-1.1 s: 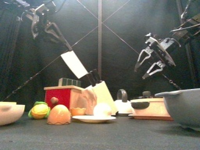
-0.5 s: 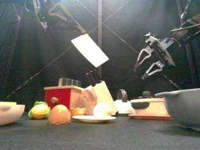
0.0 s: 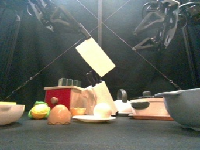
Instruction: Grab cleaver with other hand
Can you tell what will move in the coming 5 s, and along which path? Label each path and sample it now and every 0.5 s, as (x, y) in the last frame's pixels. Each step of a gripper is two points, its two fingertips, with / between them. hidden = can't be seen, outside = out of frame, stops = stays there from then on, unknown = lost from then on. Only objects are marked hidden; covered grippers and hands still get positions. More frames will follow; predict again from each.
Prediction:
white cleaver with black handle: (94, 54) (100, 41) (100, 32) (96, 37) (94, 44) (96, 47) (97, 48) (96, 48) (96, 51) (101, 58) (105, 62)
left gripper: (82, 31)/(82, 32) (89, 19)/(89, 21) (86, 10)/(86, 12) (81, 16)/(81, 17) (79, 26)/(79, 28) (80, 31)/(79, 32) (80, 32)/(79, 34) (78, 33)/(77, 35) (78, 37)/(77, 39) (77, 48)/(77, 51) (76, 59)/(75, 62)
right gripper: (134, 34)/(133, 49) (131, 32)/(132, 48) (129, 34)/(132, 50) (131, 41)/(138, 54) (133, 45)/(140, 55) (128, 35)/(131, 49) (117, 36)/(120, 49) (108, 48)/(114, 55) (109, 55)/(111, 56) (114, 59)/(117, 59) (117, 59)/(119, 60)

